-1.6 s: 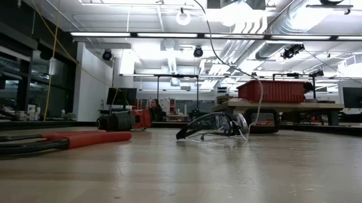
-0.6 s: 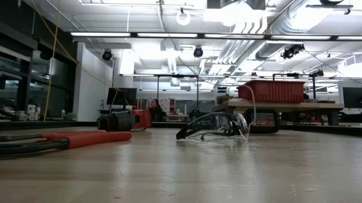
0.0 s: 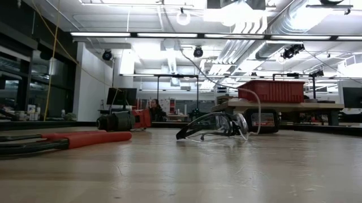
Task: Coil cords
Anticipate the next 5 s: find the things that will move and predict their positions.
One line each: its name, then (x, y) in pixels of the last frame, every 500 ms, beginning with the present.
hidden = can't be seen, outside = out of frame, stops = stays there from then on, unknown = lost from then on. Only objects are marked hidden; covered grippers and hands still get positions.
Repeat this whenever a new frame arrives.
white cord: (207, 77) (205, 74) (203, 72) (205, 74) (209, 75) (231, 76) (243, 76) (244, 75) (238, 75) (232, 73) (231, 70)

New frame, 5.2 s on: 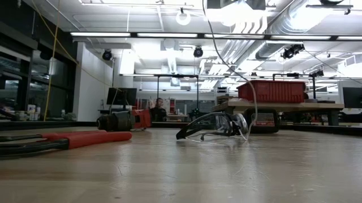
white cord: (231, 69) (220, 68) (210, 68) (214, 65) (214, 65) (212, 66) (208, 65) (207, 64) (214, 64) (224, 63) (230, 62)

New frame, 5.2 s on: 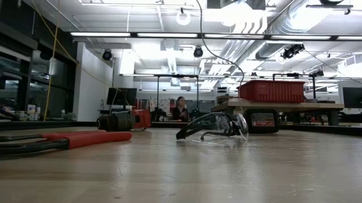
white cord: (230, 62) (123, 73) (115, 79) (169, 76) (172, 78) (176, 83) (181, 88) (180, 88) (176, 86) (179, 85) (186, 85)

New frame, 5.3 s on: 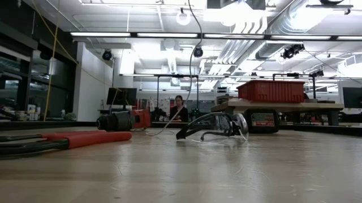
white cord: (191, 86) (193, 86) (195, 87) (197, 87) (167, 91) (137, 94) (116, 94) (123, 84) (110, 88) (107, 91) (120, 91)

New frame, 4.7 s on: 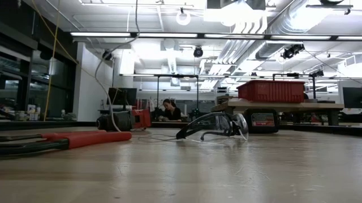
white cord: (106, 92) (130, 90) (154, 88) (166, 93) (170, 102) (174, 108) (176, 99) (165, 87) (160, 88) stops
dark cord spool: hidden hidden hidden hidden hidden (155, 14) (157, 1) hidden hidden hidden hidden

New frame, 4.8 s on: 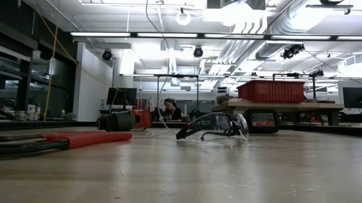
white cord: (162, 88) (160, 88) (165, 90) (171, 87) (175, 82) (176, 81) (178, 81) (169, 79) (156, 80) (164, 81) (162, 80)

